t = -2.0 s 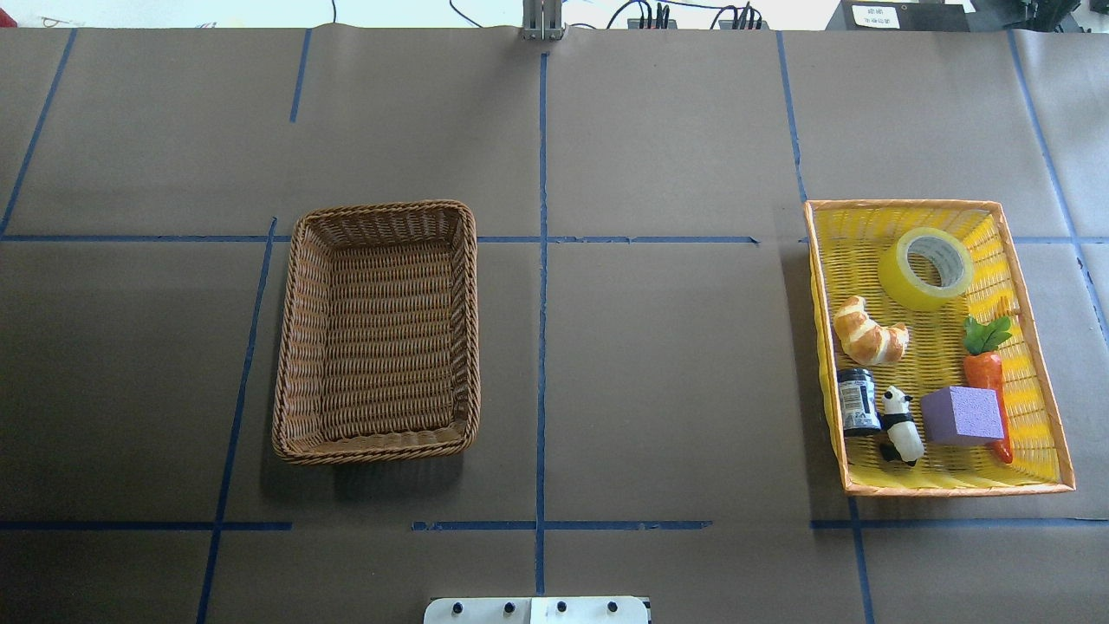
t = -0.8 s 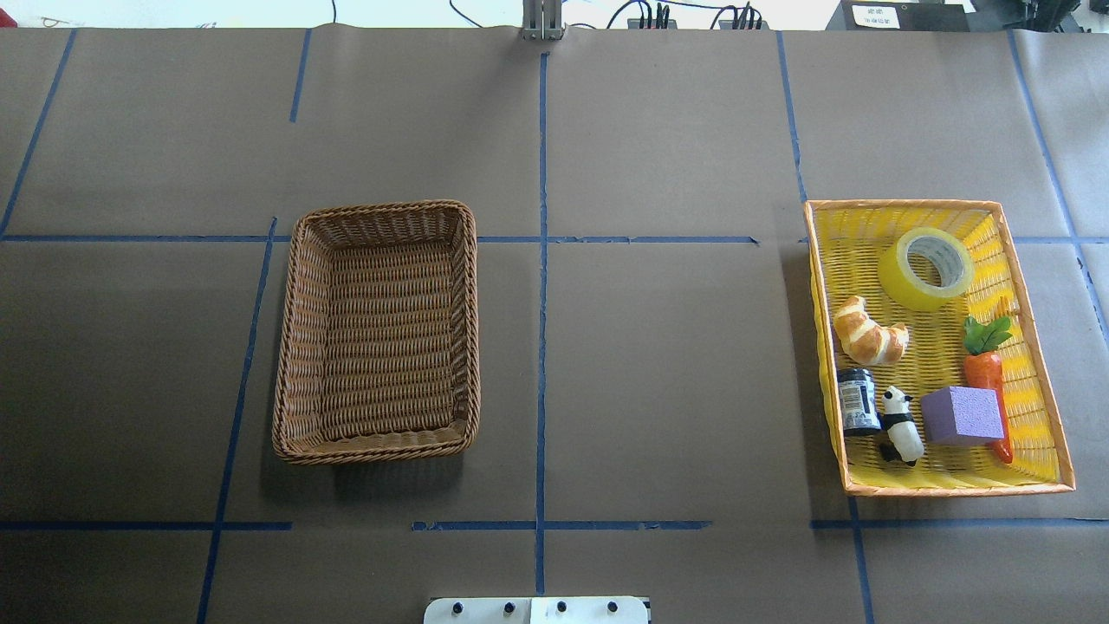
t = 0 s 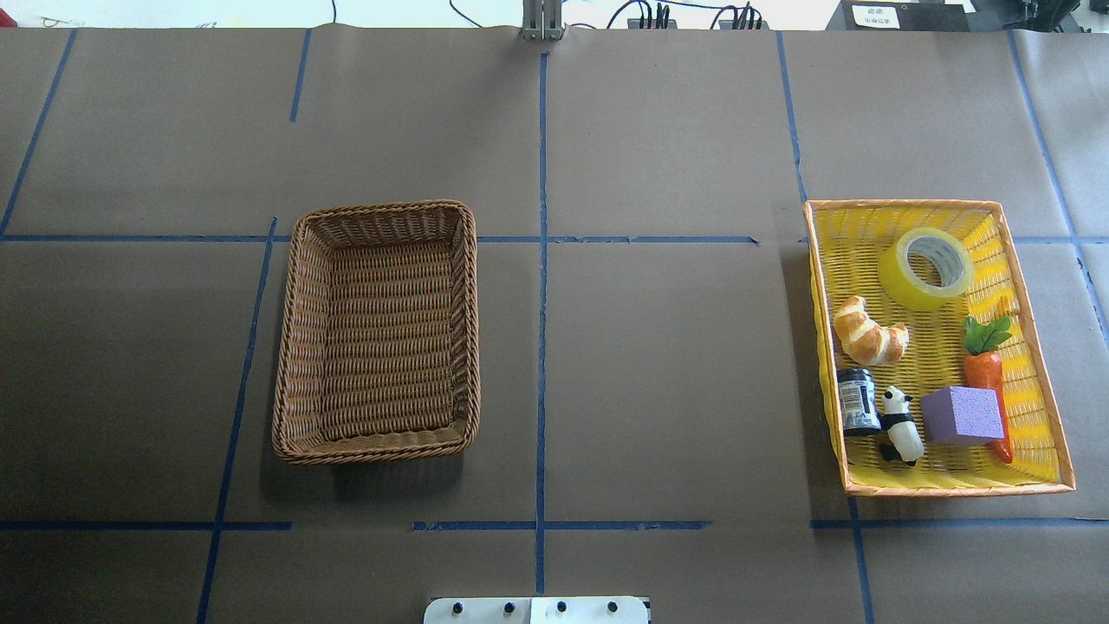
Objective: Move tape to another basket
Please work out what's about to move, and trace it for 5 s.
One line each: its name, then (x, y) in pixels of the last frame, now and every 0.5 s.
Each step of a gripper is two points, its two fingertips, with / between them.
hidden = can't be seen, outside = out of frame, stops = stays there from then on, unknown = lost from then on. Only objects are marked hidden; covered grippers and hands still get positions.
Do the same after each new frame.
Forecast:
robot's right gripper: outside outside outside outside (1048, 211)/(1106, 213) (972, 240)/(1033, 240) (936, 252)/(995, 250) (922, 267)/(980, 262) (923, 273)/(981, 269) (918, 276)/(974, 272) (932, 275)/(961, 274)

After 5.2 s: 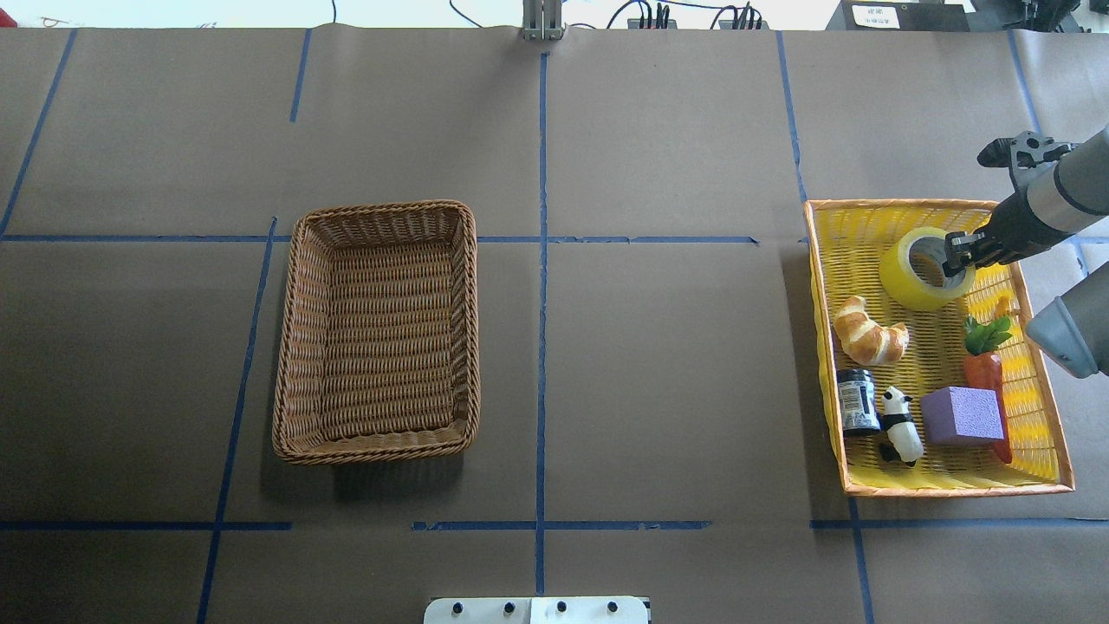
yellow tape roll: (927, 269) (885, 240) (844, 211) (789, 190) (715, 203) (665, 214) (621, 230) (588, 257) (555, 296) (511, 348) (480, 383)
robot's left gripper: outside outside outside outside outside/(35, 207) (120, 242)/(166, 204) (210, 240)/(236, 183) (269, 258)/(274, 190) (340, 267)/(326, 182) (416, 305)/(399, 215) (439, 323)/(424, 231)
robot's right gripper: (945, 270)/(957, 270) (972, 229)/(983, 230) (931, 195)/(941, 197) (804, 207)/(814, 212) (728, 224)/(738, 231) (687, 233)/(697, 241) (632, 251)/(640, 261) (598, 283)/(604, 293) (568, 323)/(574, 334) (519, 375)/(525, 385) (487, 410)/(493, 420)

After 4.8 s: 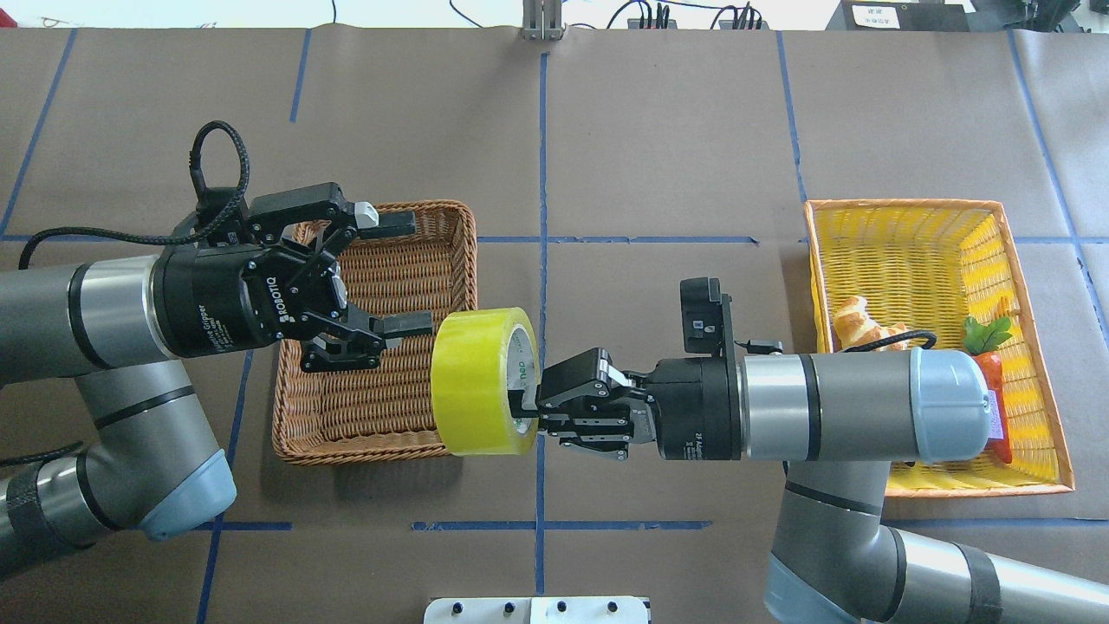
yellow tape roll: (485, 381) (475, 384) (476, 376) (467, 387) (457, 397) (457, 399) (456, 399) (433, 374) (410, 350) (394, 342) (379, 338)
robot's left gripper: (434, 316)/(418, 225) (444, 332)/(429, 240) (454, 357)/(440, 264) (467, 376)/(455, 284) (476, 388)/(465, 297) (483, 385)/(474, 308) (485, 350)/(485, 349) (476, 348)/(476, 347) (436, 304)/(436, 303) (431, 314)/(431, 313) (424, 315)/(425, 315)
robot's right gripper: (495, 403)/(502, 414) (484, 406)/(490, 417) (485, 401)/(491, 411) (479, 409)/(485, 420) (466, 419)/(472, 430) (462, 422)/(469, 433) (462, 404)/(479, 437) (470, 388)/(496, 441) (484, 372)/(510, 419) (533, 317)/(577, 348) (599, 272)/(656, 290)

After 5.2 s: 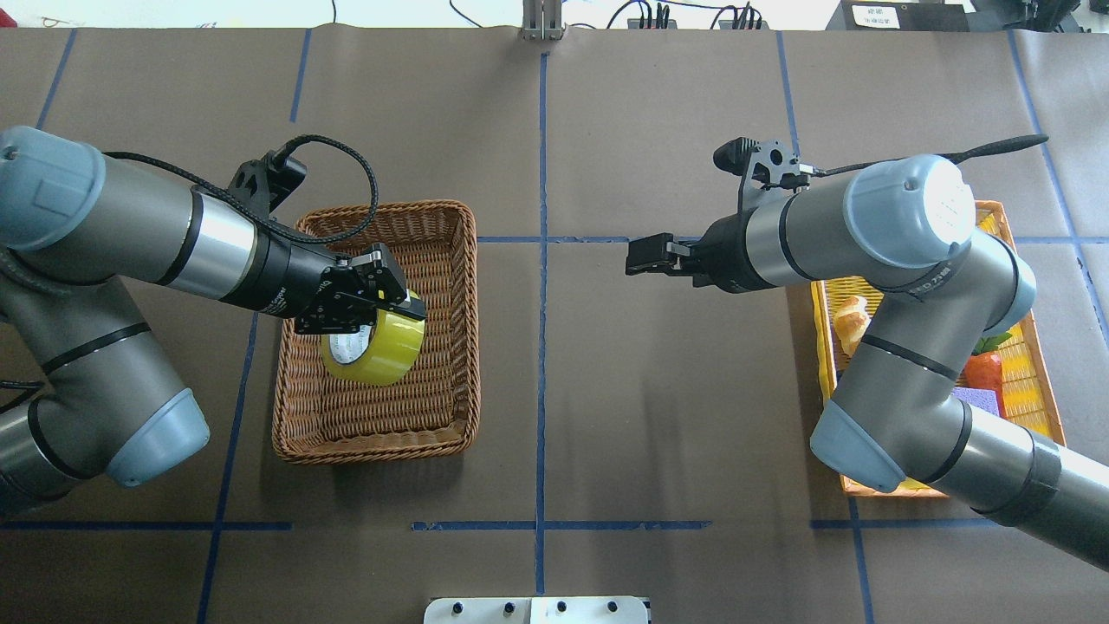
robot's left gripper: (415, 316)/(416, 316) (401, 315)/(402, 315) (410, 336)/(411, 336) (411, 334)/(411, 334) (396, 328)/(405, 330) (339, 295)/(406, 303) (199, 245)/(271, 255) outside/(55, 217) outside outside outside
robot's right gripper: (631, 267)/(692, 278) (703, 253)/(769, 247) (770, 220)/(838, 207) (802, 204)/(869, 190) (810, 202)/(877, 189) (849, 192)/(916, 177) (966, 200)/(1028, 182) outside outside outside outside

